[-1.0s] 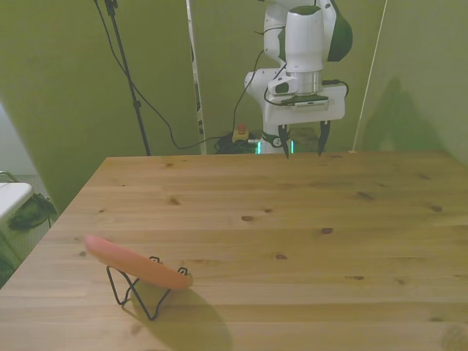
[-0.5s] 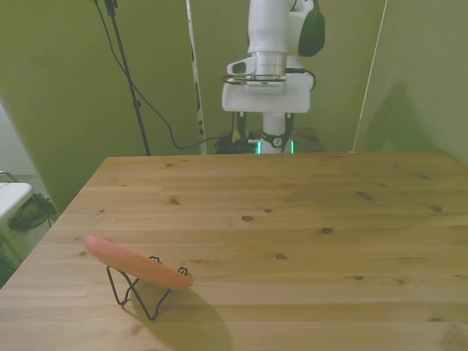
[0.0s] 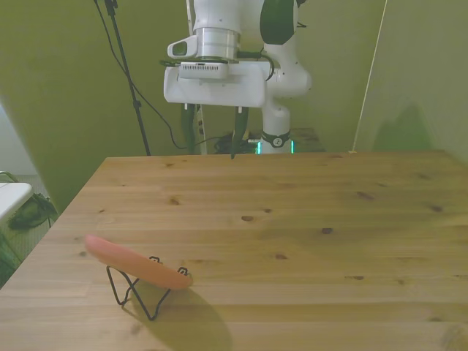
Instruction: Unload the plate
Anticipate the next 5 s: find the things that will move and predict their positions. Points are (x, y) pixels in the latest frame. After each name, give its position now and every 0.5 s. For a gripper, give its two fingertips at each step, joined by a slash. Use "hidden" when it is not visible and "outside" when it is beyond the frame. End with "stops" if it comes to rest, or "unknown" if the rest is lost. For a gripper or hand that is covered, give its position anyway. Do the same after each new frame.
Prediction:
orange plate: (138, 263) (138, 263) (138, 263) (138, 263) (138, 263) (138, 263) (138, 263) (138, 263) (137, 263) (139, 265) (163, 229)
gripper: (194, 151)/(231, 155) (118, 153)/(162, 159) (83, 181)/(135, 181) (75, 202)/(128, 199) (63, 227)/(117, 217) (58, 256)/(112, 244) (54, 259)/(109, 248) (69, 260)/(107, 251) (83, 260)/(101, 255) (91, 252)/(91, 252) (111, 183)/(111, 183)

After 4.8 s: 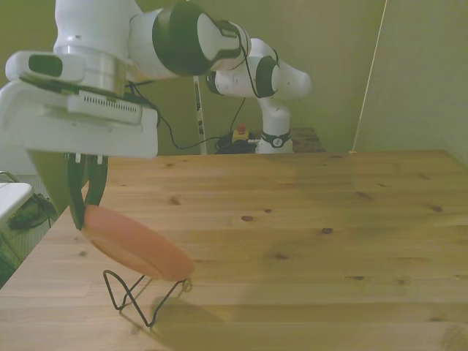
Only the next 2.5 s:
orange plate: (137, 243) (203, 208) (239, 216) (243, 235) (240, 240) (239, 243)
gripper: (86, 224)/(86, 224) (158, 163)/(158, 163) (214, 232)/(214, 232) (208, 246)/(208, 245) (203, 252)/(206, 249) (202, 222)/(219, 208)

